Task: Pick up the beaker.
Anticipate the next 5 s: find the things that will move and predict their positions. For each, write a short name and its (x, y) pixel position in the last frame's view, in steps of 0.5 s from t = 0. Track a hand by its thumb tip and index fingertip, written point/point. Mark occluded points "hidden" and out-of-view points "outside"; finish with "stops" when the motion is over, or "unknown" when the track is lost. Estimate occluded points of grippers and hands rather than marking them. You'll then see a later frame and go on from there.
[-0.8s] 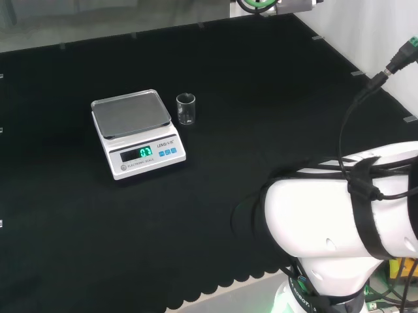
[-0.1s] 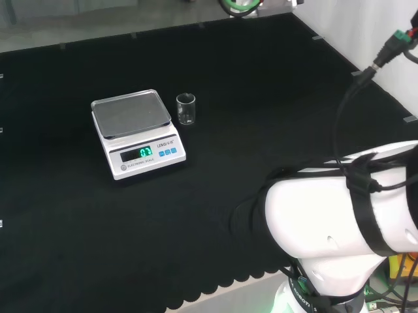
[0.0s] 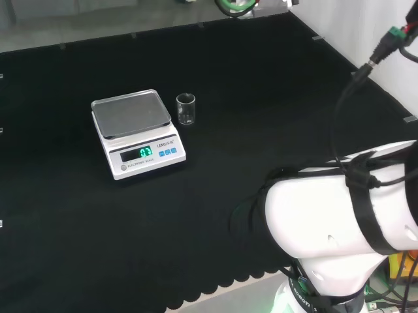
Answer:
white robot hand: outside (170, 5)/(182, 0) (182, 9)/(191, 0) (187, 20)/(195, 1) (192, 32)/(198, 2) (188, 47)/(192, 17) (181, 64)/(184, 36) (177, 80)/(177, 54) (178, 94)/(178, 68) (179, 107)/(178, 82) (182, 109)/(181, 87)

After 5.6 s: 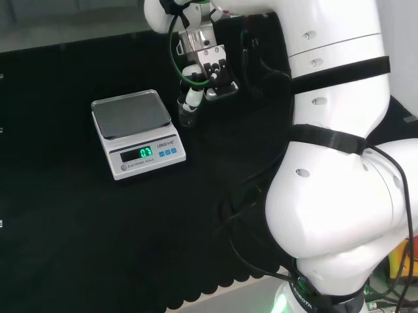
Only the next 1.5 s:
small clear glass beaker: (187, 112) (188, 106) (189, 100) (190, 96)
white robot hand: (186, 112)/(184, 93) (186, 106)/(184, 87) (187, 100)/(184, 82) (187, 96)/(184, 78)

